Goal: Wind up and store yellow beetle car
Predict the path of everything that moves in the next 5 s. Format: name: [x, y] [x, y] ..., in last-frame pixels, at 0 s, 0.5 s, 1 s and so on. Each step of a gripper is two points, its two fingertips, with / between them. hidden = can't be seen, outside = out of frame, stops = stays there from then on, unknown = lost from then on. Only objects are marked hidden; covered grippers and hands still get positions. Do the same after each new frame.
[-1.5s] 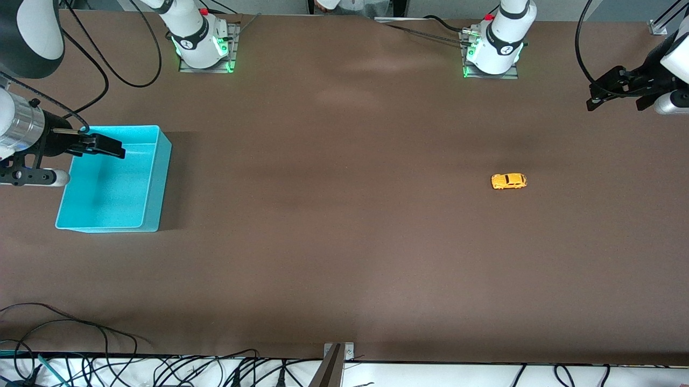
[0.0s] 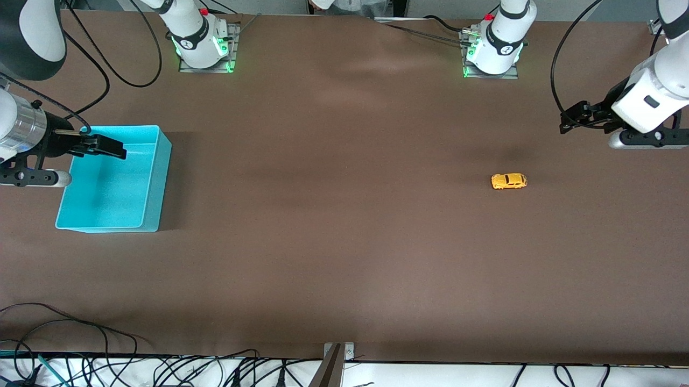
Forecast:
robot's left gripper: [563, 128]/[603, 128] [549, 148]/[585, 149] [532, 161]/[564, 160] [517, 163]/[547, 163] [512, 159]/[540, 168] [513, 153]/[532, 174] [516, 161]/[526, 186] [504, 163]/[510, 187] [508, 176]/[508, 187] [507, 176]/[508, 187] [514, 176]/[514, 188]

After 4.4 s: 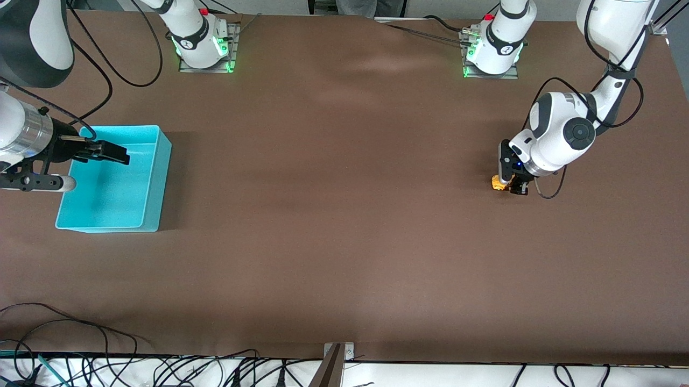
yellow beetle toy car: [509, 183] [517, 183] [528, 184] [546, 185] [556, 185] [555, 185] [551, 185] [478, 182] [355, 175] [228, 167] [191, 166]
robot's left gripper: [507, 176]/[508, 187] [512, 176]/[513, 188] [527, 177]/[527, 188] [546, 177]/[547, 189] [557, 178]/[557, 189] [557, 179]/[558, 191] [555, 179]/[558, 196] [559, 179]/[562, 204] [559, 179]/[563, 205] [575, 178]/[581, 205] [600, 167]/[611, 195]
robot's right gripper: [90, 159]/[127, 160] [91, 159]/[128, 161] [92, 159]/[129, 161] [93, 159]/[129, 161] [94, 160]/[130, 161] [93, 160]/[130, 162] [93, 160]/[130, 162] [93, 160]/[130, 162] [95, 161]/[131, 162] [130, 165]/[165, 154] [156, 176]/[172, 146]

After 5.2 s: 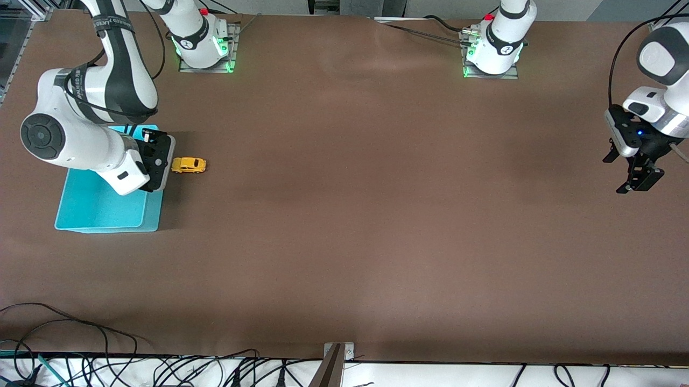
yellow beetle toy car: [189, 166] [189, 166] [189, 166] [189, 166] [189, 166] [188, 167] [173, 169] [136, 167] [114, 166] [116, 167] [121, 168]
robot's left gripper: [607, 163]/[621, 191] [614, 142]/[641, 172] [630, 111]/[668, 141] [617, 91]/[665, 112] [594, 105]/[641, 112] [585, 108]/[632, 109] stops
robot's right gripper: [161, 179]/[169, 148] [171, 171]/[175, 142] [179, 170]/[182, 143] [187, 171]/[189, 147] [187, 174]/[189, 153] [187, 173]/[188, 161] [174, 174]/[176, 162] [127, 174]/[132, 160] [110, 174]/[115, 162] [112, 171]/[118, 159] [116, 172]/[122, 161]

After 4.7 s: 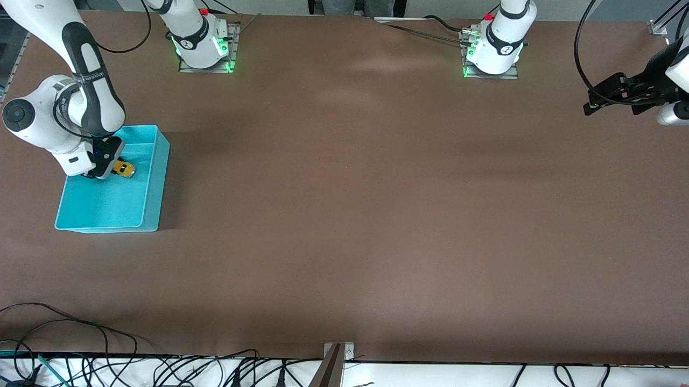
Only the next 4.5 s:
robot's left gripper: [588, 110]/[631, 109] [588, 110]/[631, 109] [590, 110]/[633, 110] [590, 111]/[633, 110] [589, 111]/[633, 110] [594, 112]/[638, 111] [596, 114]/[642, 112] [597, 115]/[644, 116] stops
robot's right gripper: [115, 172]/[121, 160] [117, 175]/[126, 161] [100, 189]/[117, 165] [60, 199]/[87, 174] [64, 190]/[101, 174] [94, 172]/[132, 168] [94, 170]/[132, 166] [102, 172]/[140, 168] [88, 169]/[127, 166] [87, 169]/[126, 167]

